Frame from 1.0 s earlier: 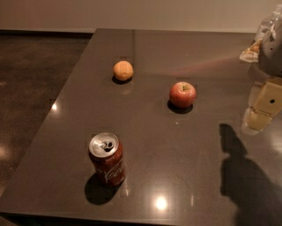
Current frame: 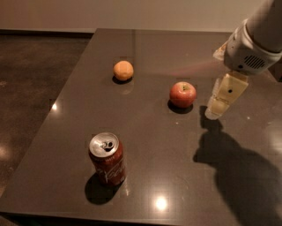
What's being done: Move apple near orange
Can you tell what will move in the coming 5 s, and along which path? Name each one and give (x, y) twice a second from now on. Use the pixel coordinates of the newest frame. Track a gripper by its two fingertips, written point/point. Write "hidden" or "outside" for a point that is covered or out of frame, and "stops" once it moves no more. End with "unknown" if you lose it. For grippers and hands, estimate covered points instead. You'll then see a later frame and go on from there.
red apple: (182, 94) (182, 94) (182, 94) (182, 94) (182, 94) (182, 95) (181, 96) (170, 88) (157, 82) (147, 79) (141, 77)
robot gripper: (211, 116)/(215, 56) (198, 113)/(203, 59) (189, 112)/(193, 63) (183, 113)/(187, 67) (181, 114)/(184, 71) (177, 108)/(179, 80) (175, 105)/(176, 83) (165, 97)/(165, 76) (151, 90)/(152, 70) (141, 87)/(142, 67) (135, 85)/(137, 65)

